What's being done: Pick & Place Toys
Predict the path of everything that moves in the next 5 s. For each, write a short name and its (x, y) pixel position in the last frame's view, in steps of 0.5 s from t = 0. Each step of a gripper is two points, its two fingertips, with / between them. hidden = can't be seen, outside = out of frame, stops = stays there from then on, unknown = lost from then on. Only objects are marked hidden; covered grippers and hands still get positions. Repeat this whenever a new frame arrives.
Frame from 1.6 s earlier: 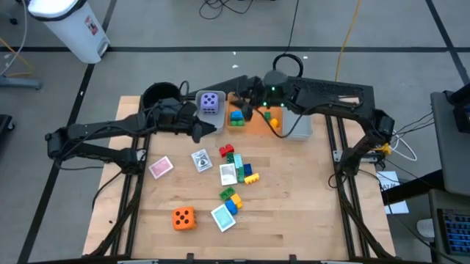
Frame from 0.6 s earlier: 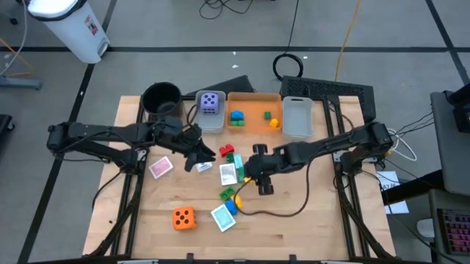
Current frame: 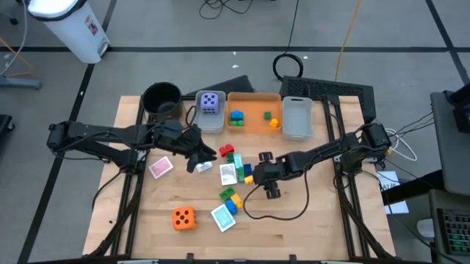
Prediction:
long yellow toy brick: (251, 178) (251, 178) (251, 178) (251, 178) (251, 177) (252, 175) (256, 169) (259, 164) (260, 164) (259, 162) (259, 160)
dark blue toy brick: (248, 169) (248, 169) (248, 169) (248, 169) (248, 169) (248, 166) (248, 151) (249, 140) stops
robot's left gripper: (217, 154)/(217, 159) (217, 151)/(218, 155) (217, 151)/(218, 155) (217, 149)/(218, 154) (217, 149)/(218, 154) (217, 149)/(218, 154) (217, 149)/(218, 153) (217, 146)/(218, 151) (217, 146)/(218, 151) (217, 142)/(218, 146) (217, 140)/(218, 144)
robot's right gripper: (260, 183)/(259, 174) (254, 178)/(254, 169) (255, 181)/(254, 172) (255, 180)/(254, 173) (255, 178)/(254, 175) (255, 179)/(255, 177) (255, 183)/(255, 181) (255, 180)/(255, 178) (258, 170)/(259, 161) (260, 172)/(259, 159) (258, 168)/(257, 157)

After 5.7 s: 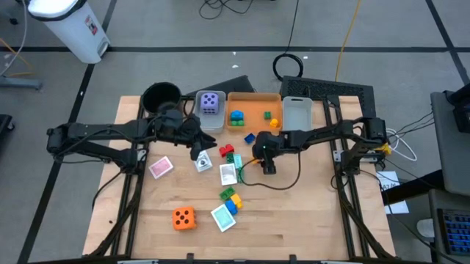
long yellow toy brick: (259, 160) (258, 159) (258, 159) (252, 155) (246, 142) (243, 137) (239, 135) stops
robot's left gripper: (216, 140)/(217, 145) (216, 139)/(217, 143) (216, 139)/(217, 143) (216, 137)/(217, 141) (220, 128)/(220, 133) (223, 114)/(223, 129) (236, 124)/(234, 142) (239, 125)/(236, 139) (241, 117)/(237, 129) (242, 121)/(239, 133) (240, 121)/(238, 128)
robot's right gripper: (257, 162)/(256, 153) (259, 163)/(258, 153) (259, 163)/(258, 155) (254, 160)/(255, 155) (245, 145)/(245, 143) (244, 141)/(242, 142) (240, 135)/(238, 138) (241, 133)/(239, 137) stops

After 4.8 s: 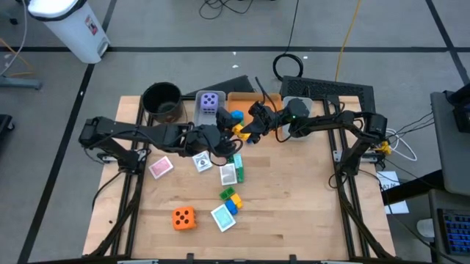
long yellow toy brick: (241, 132) (241, 132) (241, 131) (241, 130) (240, 123) (238, 110) (233, 96) (237, 91) (243, 90) (243, 93) (243, 98)
robot's left gripper: (241, 121)/(238, 129) (240, 121)/(238, 128) (240, 121)/(238, 128) (240, 119)/(238, 126) (240, 117)/(239, 125) (236, 108)/(237, 116) (229, 94)/(231, 101) (237, 92)/(240, 98) (240, 92)/(242, 98) (239, 97)/(240, 103) (238, 103)/(239, 109)
robot's right gripper: (242, 131)/(239, 135) (242, 131)/(239, 135) (242, 131)/(239, 136) (244, 123)/(240, 130) (249, 113)/(244, 119) (255, 97)/(250, 101) (254, 90)/(250, 94) (258, 94)/(253, 97) (266, 94)/(262, 94) (266, 96)/(271, 89) (264, 105)/(269, 100)

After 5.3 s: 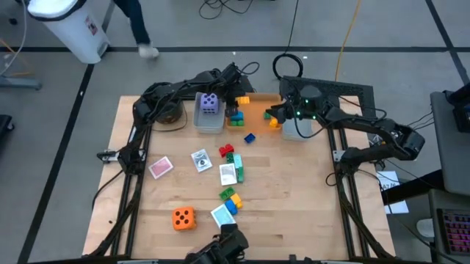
long yellow toy brick: (242, 100) (249, 106) stops
robot's left gripper: (237, 101)/(238, 107) (238, 101)/(238, 104) (244, 92)/(245, 95) (242, 67)/(248, 76) (233, 69)/(238, 76) (228, 113)/(230, 118) (210, 137)/(210, 142) (185, 151)/(188, 156) (167, 161)/(170, 165) (160, 164)/(164, 168) (148, 163)/(154, 170)
robot's right gripper: (266, 110)/(270, 107) (266, 109)/(270, 106) (266, 109)/(270, 106) (265, 111)/(269, 107) (265, 113)/(268, 110) (259, 117)/(261, 116) (249, 131)/(252, 128) (243, 133)/(248, 129) (241, 139)/(246, 134) (240, 150)/(243, 144) (241, 156)/(243, 149)

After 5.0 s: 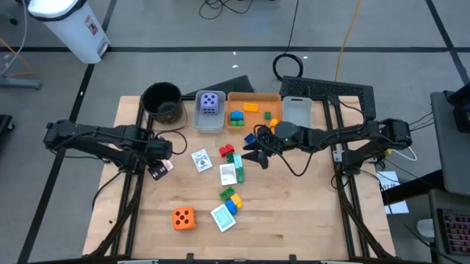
robot's left gripper: (148, 163)/(154, 170) (149, 153)/(159, 169) (150, 153)/(160, 168) (156, 150)/(164, 166) (156, 156)/(163, 172) (156, 160)/(166, 174) (157, 160)/(168, 173) (157, 160)/(169, 172) stops

